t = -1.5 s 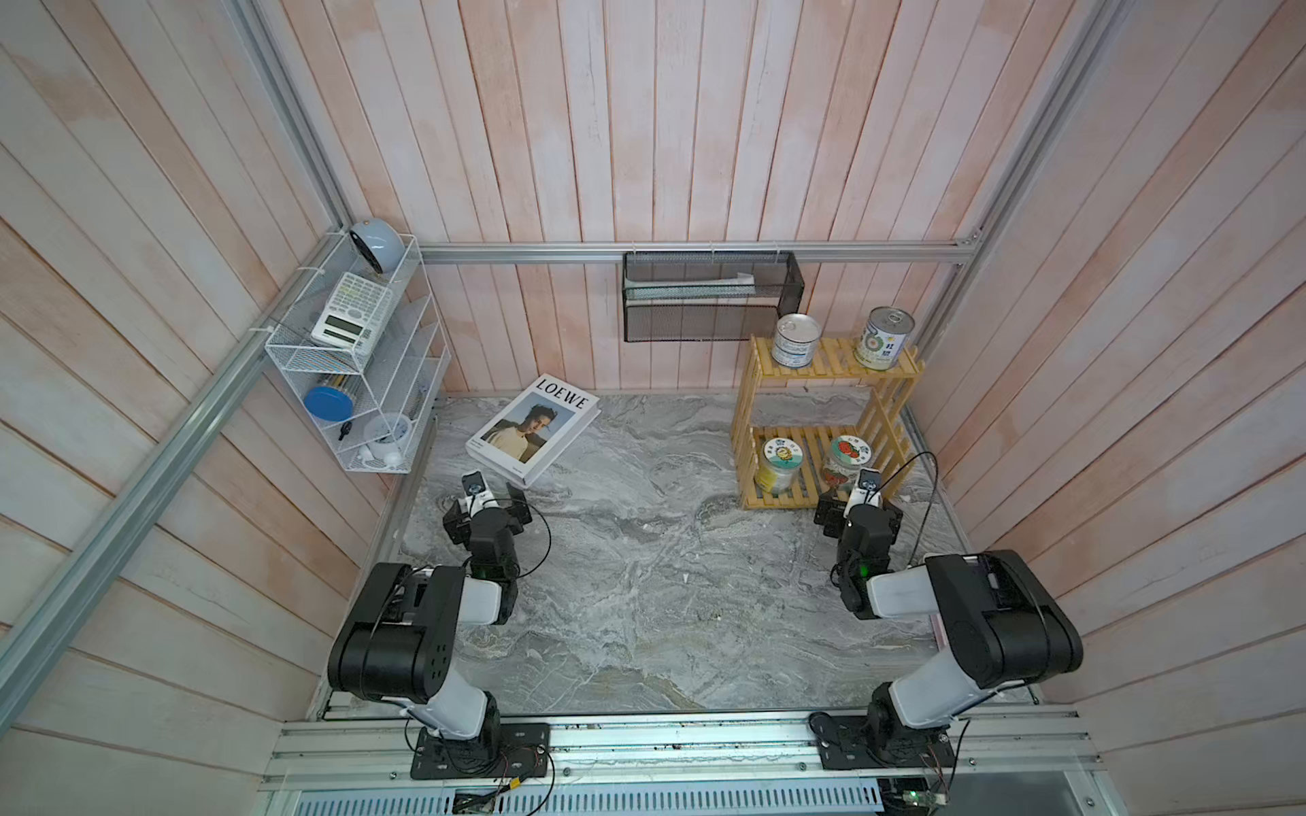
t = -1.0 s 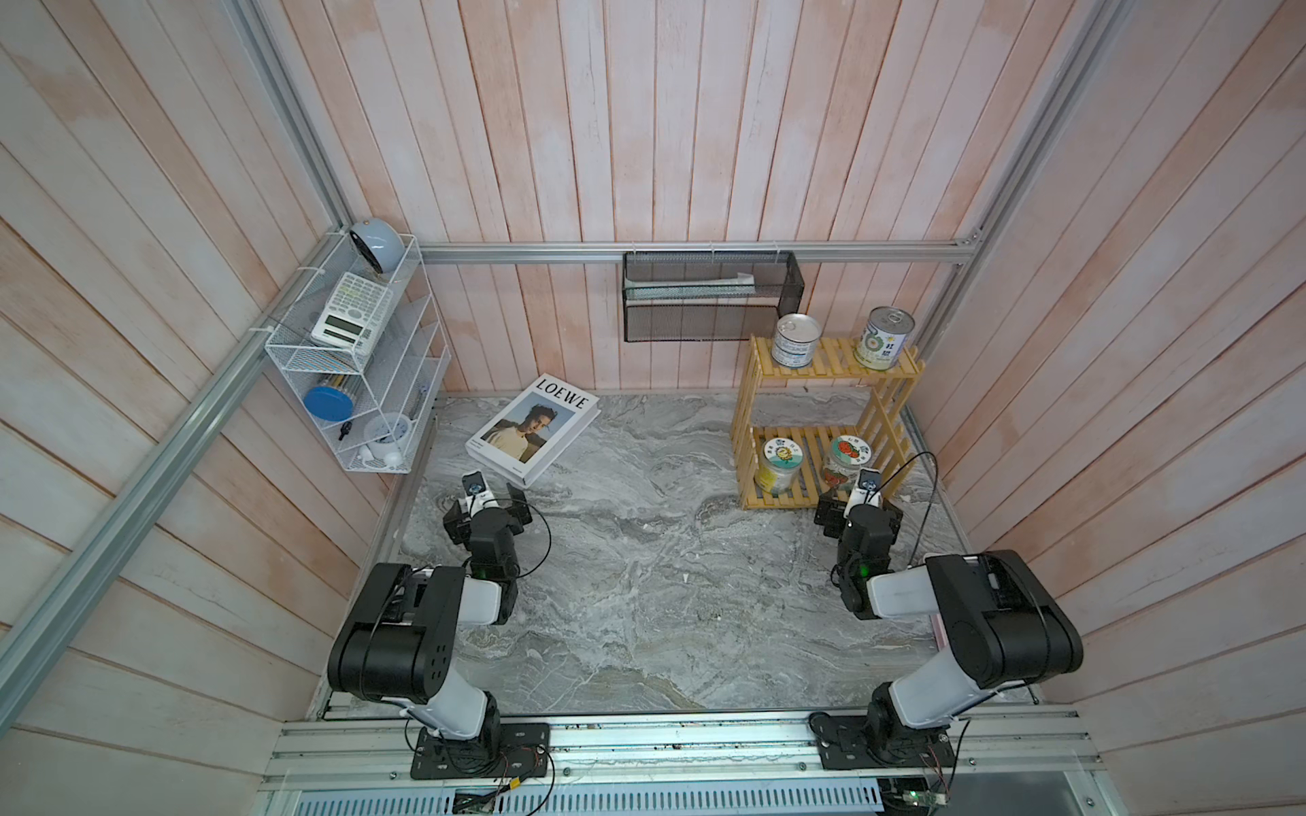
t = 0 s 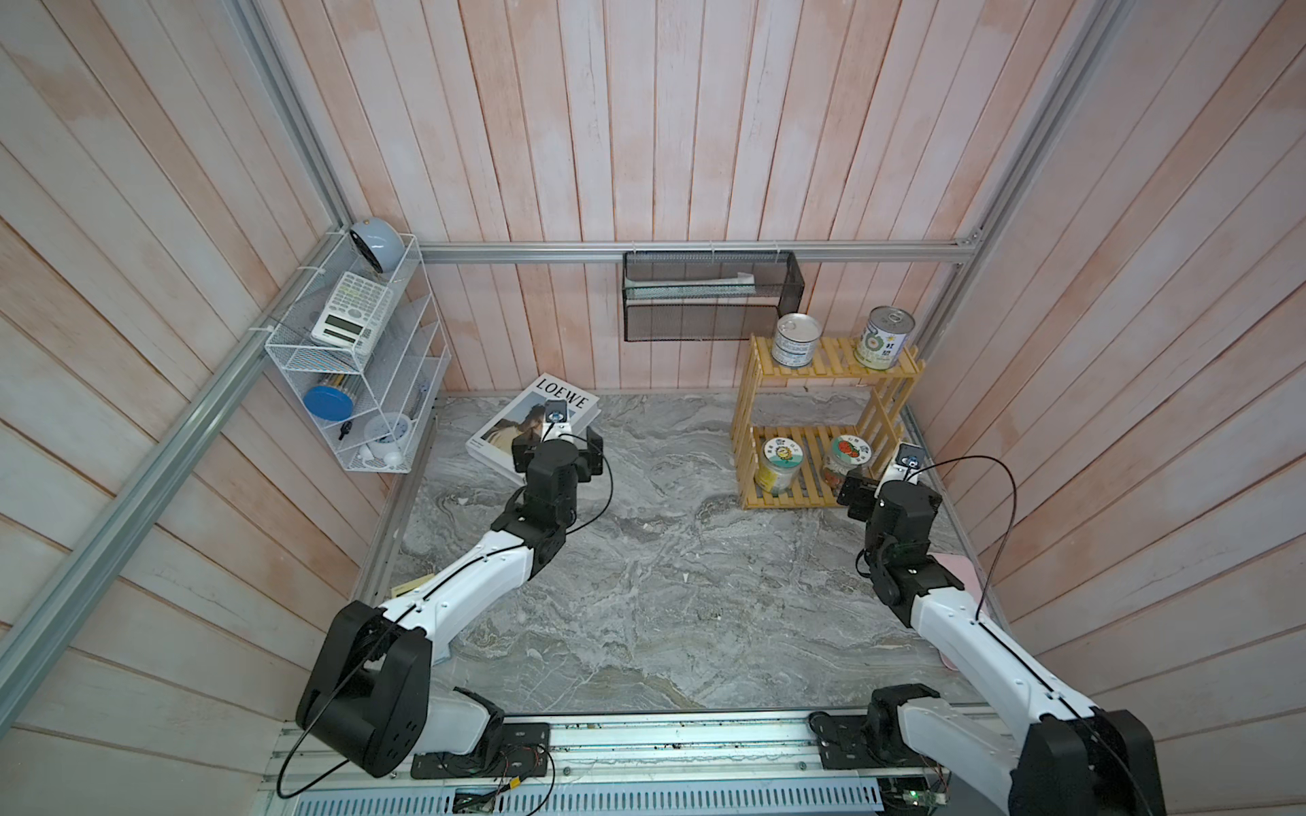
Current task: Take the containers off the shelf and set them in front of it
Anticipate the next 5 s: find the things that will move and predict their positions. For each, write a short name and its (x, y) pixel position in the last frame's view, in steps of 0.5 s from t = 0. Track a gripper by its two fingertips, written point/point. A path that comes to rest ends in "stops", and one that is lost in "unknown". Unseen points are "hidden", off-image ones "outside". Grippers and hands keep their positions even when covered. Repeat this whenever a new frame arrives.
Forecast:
wooden two-tier shelf: (822, 422) (822, 422) (822, 422) (823, 422) (824, 422) (824, 423) (812, 426) (784, 426) (768, 426) (755, 426) (742, 429)
white tin can: (794, 341) (794, 341) (794, 341) (794, 341) (794, 341) (793, 341) (779, 342) (747, 343) (730, 344) (716, 345) (701, 349)
silver-topped can with printed label: (884, 337) (884, 337) (884, 337) (884, 337) (884, 337) (883, 337) (869, 342) (837, 343) (820, 344) (806, 345) (791, 347)
jar with green and yellow lid: (780, 463) (780, 463) (780, 463) (780, 463) (782, 463) (781, 463) (767, 467) (739, 467) (724, 468) (712, 469) (700, 472)
jar with red tomato lid: (845, 461) (845, 461) (845, 461) (845, 461) (845, 461) (844, 461) (830, 465) (804, 465) (789, 465) (777, 465) (766, 467)
robot's left gripper: (534, 431)/(589, 431) (688, 414)/(736, 420) (723, 435)/(760, 437) (734, 446)/(762, 447) (747, 445)/(761, 445) (750, 443)/(754, 443) (736, 444)/(739, 444) (701, 447)/(704, 447) (687, 449)/(690, 449) (674, 450)/(677, 449) (664, 454)/(667, 454)
robot's right gripper: (858, 468)/(915, 484) (882, 484)/(942, 505) (899, 494)/(953, 525) (900, 494)/(952, 527) (901, 494)/(952, 528) (899, 496)/(949, 529) (902, 496)/(953, 530) (889, 458)/(935, 484) (839, 454)/(877, 474) (822, 448)/(842, 454) (811, 449)/(817, 450)

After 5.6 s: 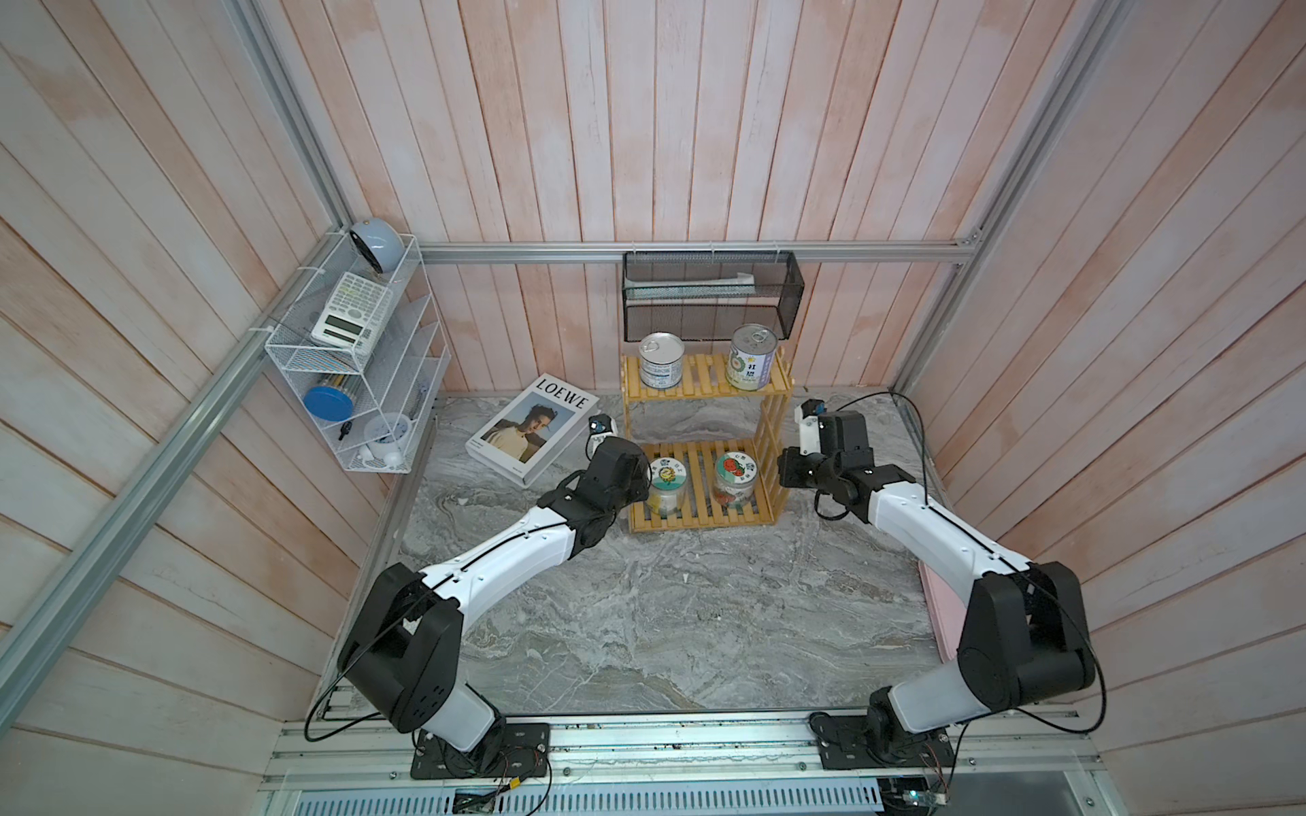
wooden two-tier shelf: (704, 441) (698, 449) (694, 457) stops
silver-topped can with printed label: (751, 357) (747, 367) (741, 377) (741, 377) (737, 379) (735, 379) (735, 379) (735, 379) (735, 379) (735, 377) (749, 385)
jar with green and yellow lid: (665, 483) (659, 492) (653, 502) stops
jar with red tomato lid: (735, 477) (728, 488) (724, 498) stops
robot's left gripper: (623, 469)/(626, 469) (613, 478)/(616, 478) (606, 488)/(609, 487) (602, 488)/(611, 487) (560, 504)/(609, 492) (548, 508)/(601, 498) (546, 508)/(599, 504) (554, 518)/(604, 516) stops
robot's right gripper: (777, 462)/(783, 462) (772, 476)/(779, 476) (768, 486)/(775, 486) (764, 489)/(775, 490) (754, 510)/(793, 510) (766, 506)/(816, 501) (765, 445)/(814, 428) (730, 400)/(775, 381) (714, 382)/(756, 363) stops

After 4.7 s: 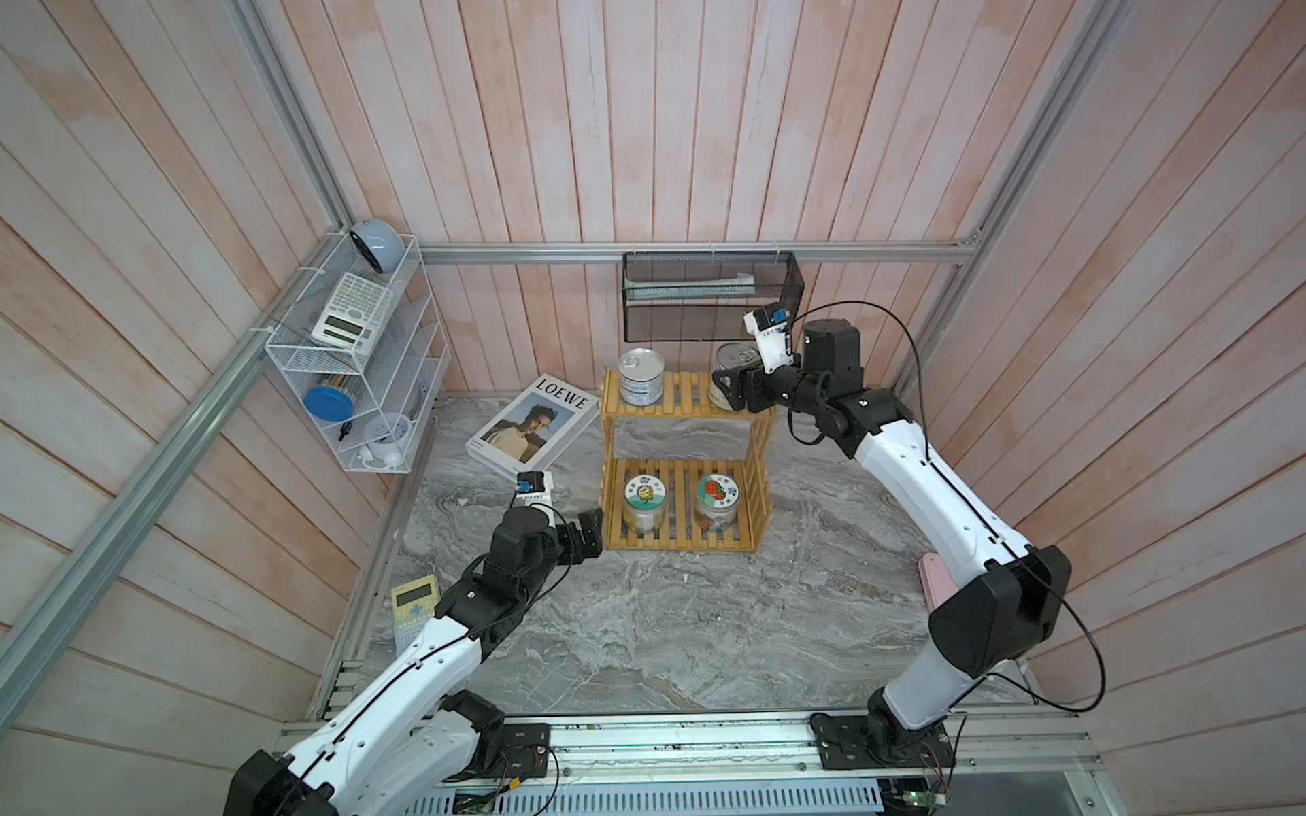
silver-topped can with printed label: (735, 375) (759, 392) (786, 520) hidden hidden hidden hidden (742, 579) stops
robot's left gripper: (551, 517)/(601, 513) (554, 518)/(603, 514) (558, 516)/(606, 512) (557, 516)/(605, 511) (557, 516)/(605, 512) (556, 518)/(605, 514) (556, 521)/(604, 517) (557, 521)/(605, 518) (570, 484)/(623, 488) (599, 394)/(656, 407) (625, 376)/(678, 392)
robot's right gripper: (711, 377)/(744, 363) (733, 398)/(770, 379) (761, 525)/(799, 506) (766, 576)/(804, 565) (749, 577)/(786, 567) (731, 579)/(766, 567) (720, 588)/(757, 571) (727, 588)/(771, 571) (738, 573)/(784, 556) (739, 559)/(787, 541) (746, 558)/(794, 540)

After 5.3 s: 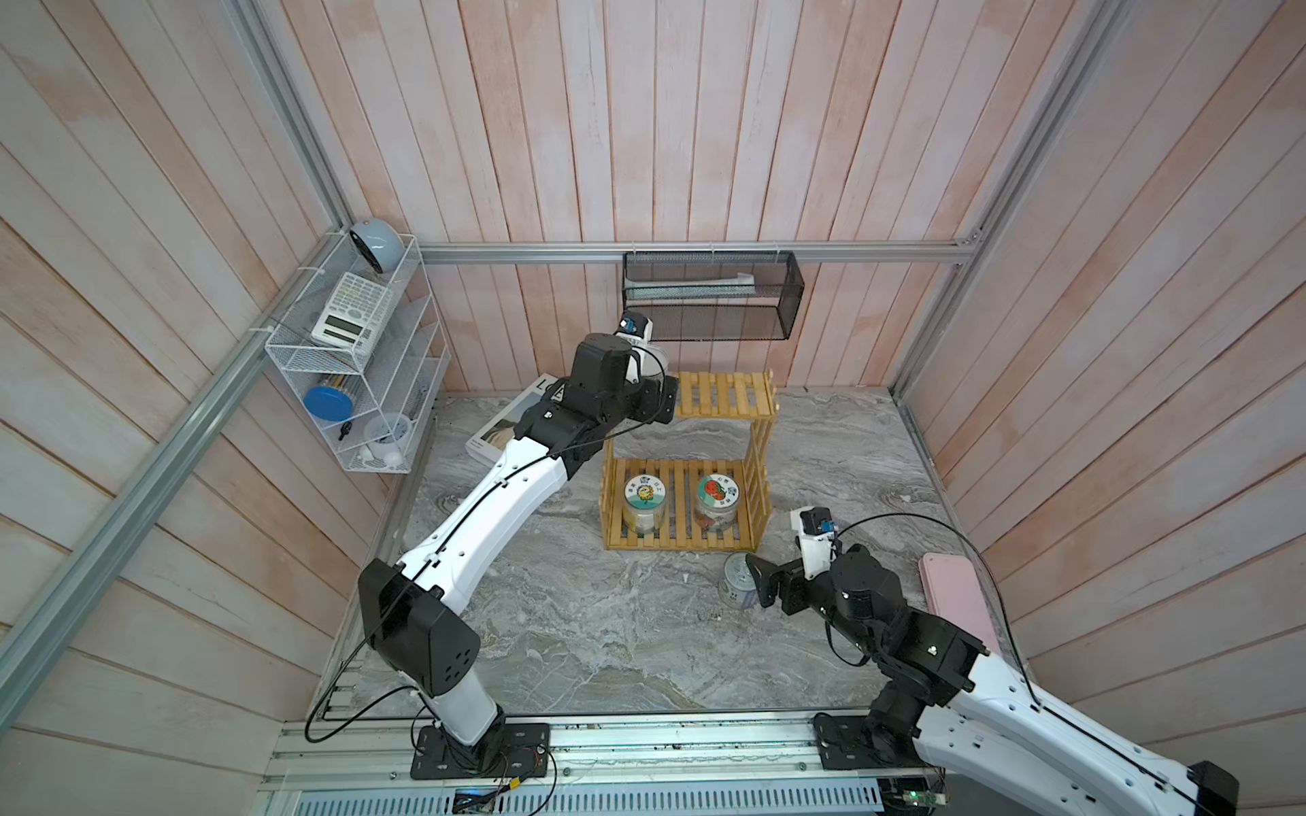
white tin can: (641, 377) (645, 375) (647, 373) (647, 373) (647, 373) (651, 390) (657, 490) (650, 532) (645, 565) stops
robot's left gripper: (622, 370)/(676, 384) (613, 370)/(668, 380) (621, 363)/(675, 373) (628, 366)/(669, 373) (629, 365)/(669, 372) (628, 386)/(672, 398) (638, 482)/(677, 501) (636, 540)/(671, 563) (629, 557)/(663, 578) stops

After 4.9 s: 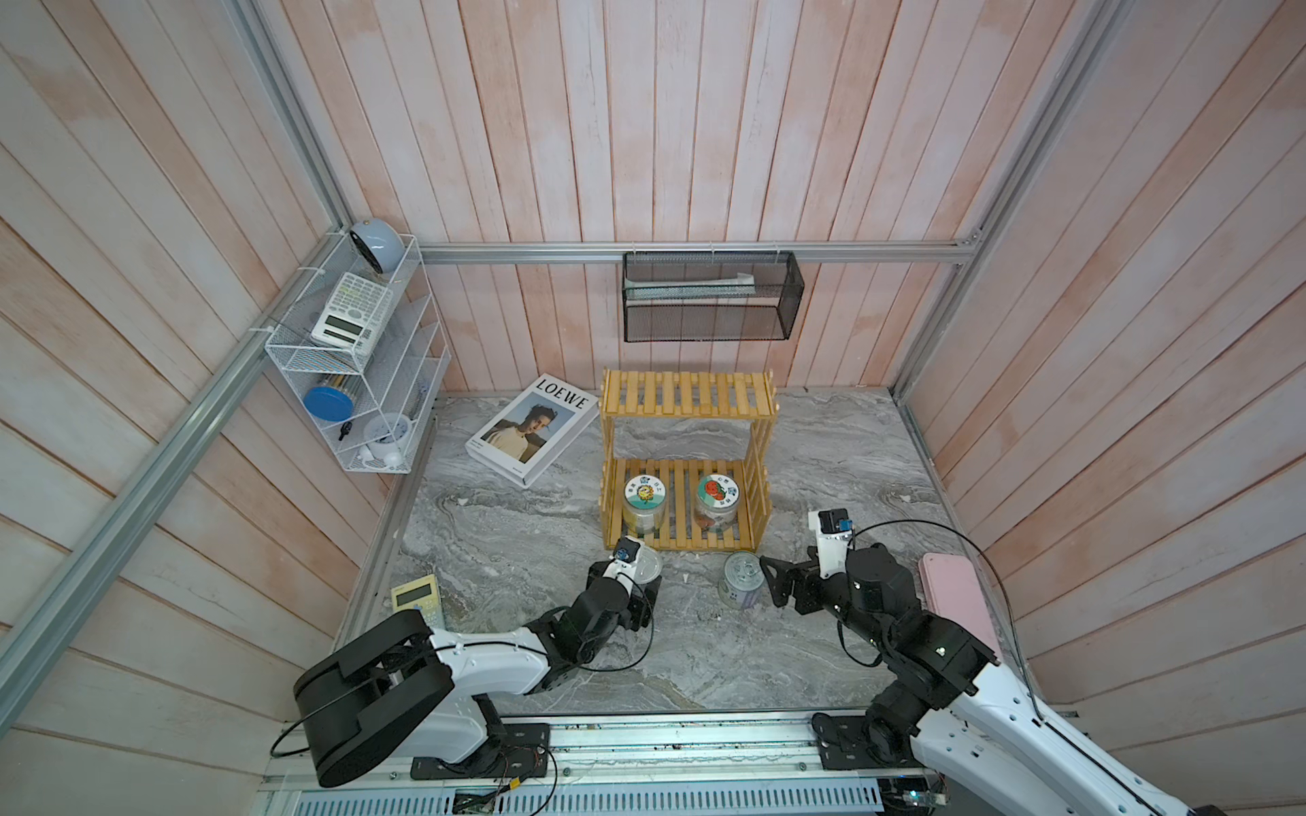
robot's left gripper: (623, 563)/(658, 579) (621, 567)/(658, 584) (617, 563)/(663, 585) (612, 545)/(661, 565) (605, 544)/(655, 563) (587, 544)/(638, 557) stops
robot's right gripper: (761, 560)/(807, 550) (758, 562)/(804, 552) (753, 561)/(799, 550) (728, 534)/(776, 520) (694, 518)/(746, 508) (690, 511)/(741, 505) (692, 502)/(742, 500) (692, 498)/(741, 500) stops

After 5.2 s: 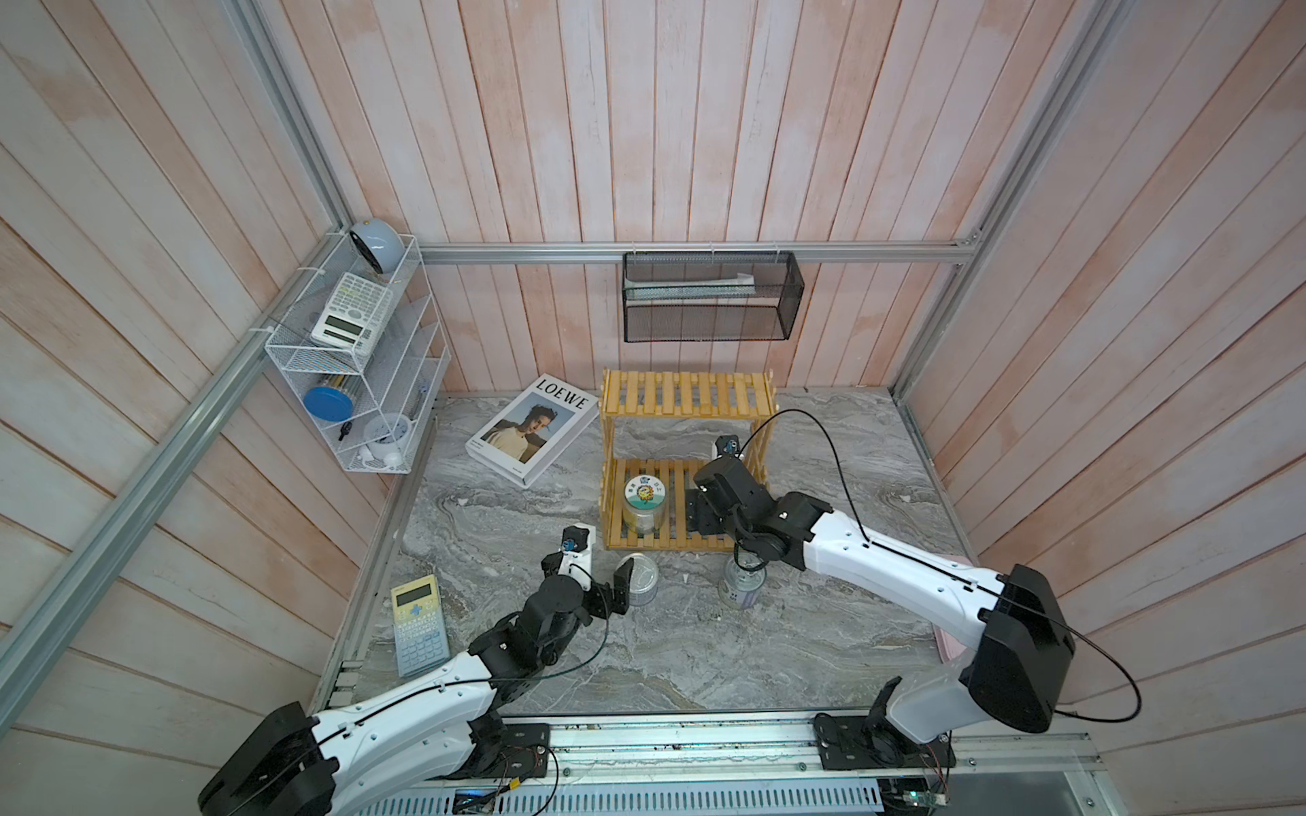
jar with red tomato lid: hidden (722, 557) (724, 596) (742, 623) (750, 631) stops
robot's left gripper: (581, 549)/(632, 561) (582, 549)/(632, 562) (581, 548)/(631, 561) (583, 545)/(633, 559) (583, 546)/(633, 560) (583, 547)/(634, 561) (590, 536)/(641, 550) (605, 501)/(659, 513) (622, 494)/(674, 502) (635, 487)/(686, 493) (624, 492)/(673, 493)
robot's right gripper: (690, 500)/(737, 497) (702, 553)/(750, 538) (700, 614)/(746, 587) (726, 637)/(772, 614) (728, 643)/(773, 623) (727, 641)/(779, 622) (729, 627)/(782, 609) (740, 601)/(794, 588) (758, 585)/(810, 579) stops

